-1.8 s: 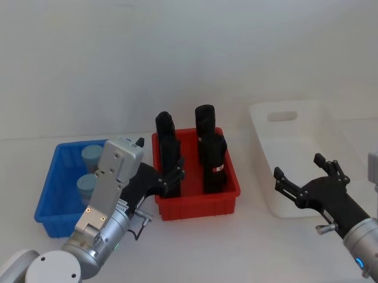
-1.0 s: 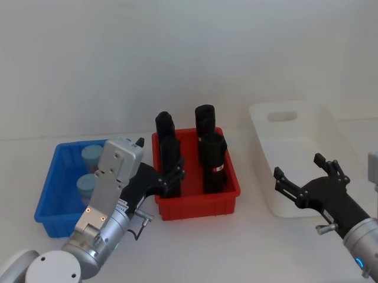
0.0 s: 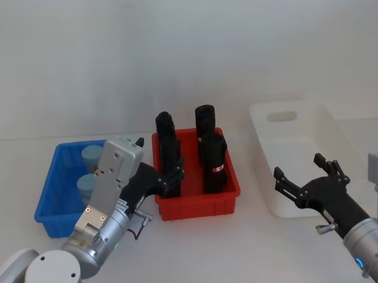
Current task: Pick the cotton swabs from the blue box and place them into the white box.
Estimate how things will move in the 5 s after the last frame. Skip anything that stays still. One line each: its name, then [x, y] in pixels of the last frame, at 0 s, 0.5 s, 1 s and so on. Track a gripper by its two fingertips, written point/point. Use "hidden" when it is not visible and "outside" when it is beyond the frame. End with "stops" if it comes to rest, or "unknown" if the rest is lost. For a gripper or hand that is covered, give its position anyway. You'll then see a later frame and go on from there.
cotton swab jar with blue lid: [91, 192] [91, 192] [91, 192] [91, 192] [91, 192] [91, 192] [91, 190] [91, 188] [92, 186] [102, 168] [119, 154]
robot's left gripper: [141, 143]/[179, 161] [128, 141]/[165, 157] [105, 144]/[141, 155] [88, 153]/[123, 160] [77, 165]/[112, 171] [72, 173]/[106, 179] [71, 177]/[104, 182] [78, 178]/[100, 181] [78, 172]/[100, 176] [86, 145]/[109, 152] [112, 127]/[134, 138]

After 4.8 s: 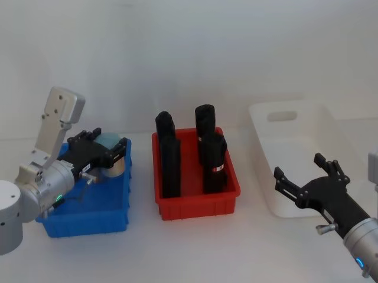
cotton swab jar with blue lid: [110, 156] [133, 153] [155, 149] [177, 146] [178, 146] [180, 147] stops
robot's left gripper: [100, 133]/[123, 142] [130, 123]/[152, 136] [161, 121]/[180, 136] [172, 120]/[190, 136] [175, 120]/[193, 136] [176, 120]/[193, 137] [176, 120]/[194, 136] [176, 120]/[194, 136] [176, 120]/[194, 136] [175, 120]/[194, 137] [171, 117]/[198, 141]
robot's right gripper: [277, 171]/[315, 157] [277, 171]/[315, 157] [277, 171]/[315, 157] [269, 173]/[306, 157] [239, 176]/[273, 152] [210, 172]/[240, 143] [190, 167]/[218, 138] [173, 163]/[200, 133] [160, 164]/[184, 138] [158, 159]/[174, 142] [159, 157]/[176, 140]

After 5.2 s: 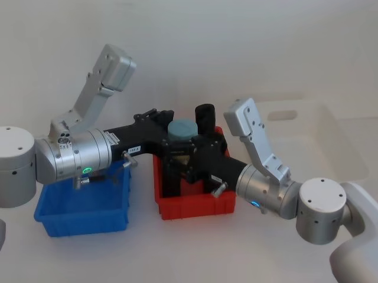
cotton swab jar with blue lid: [182, 145] [216, 134] [260, 123] [307, 119] [325, 127] [319, 164] [311, 184] stops
robot's left gripper: [171, 117]/[198, 141] [171, 117]/[198, 141] [171, 117]/[198, 141] [171, 117]/[198, 141] [171, 117]/[198, 141] [171, 117]/[198, 141] [171, 117]/[198, 141] [171, 117]/[198, 141] [171, 117]/[198, 141] [168, 121]/[196, 145] [162, 127]/[193, 150]
robot's right gripper: [163, 156]/[180, 139] [192, 143]/[211, 128] [239, 128]/[260, 117] [288, 122]/[311, 114] [307, 132]/[329, 127] [301, 143]/[326, 136] [297, 143]/[329, 134] [303, 125]/[338, 116] [310, 114]/[347, 105] [305, 123]/[342, 113] [295, 142]/[332, 131]

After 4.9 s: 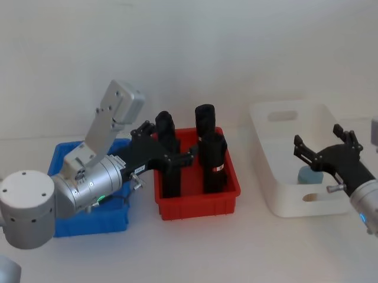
robot's left gripper: [163, 126]/[194, 150] [156, 132]/[189, 154] [146, 140]/[183, 159] [142, 143]/[180, 161] stops
robot's right gripper: [297, 138]/[334, 127] [285, 158]/[322, 146] [277, 171]/[315, 157] [277, 171]/[315, 157] [277, 171]/[315, 157] [273, 170]/[311, 156] [259, 164]/[293, 149] [235, 160]/[265, 143] [216, 159]/[243, 142] [201, 161]/[225, 143] [194, 160]/[213, 146]

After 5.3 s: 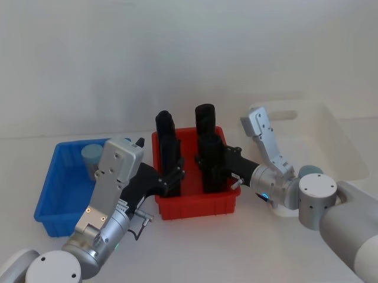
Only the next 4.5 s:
black roll with red label: [212, 163] [213, 153] [223, 131] [251, 115] [289, 115] [296, 135] [288, 159] [287, 166] stops
robot's right gripper: [196, 157]/[208, 148] [198, 144]/[208, 136] [208, 120]/[218, 114] [235, 101]/[247, 96] [275, 97]/[288, 93] [288, 113]/[301, 110] [272, 126]/[295, 120] [265, 131]/[298, 121] stops

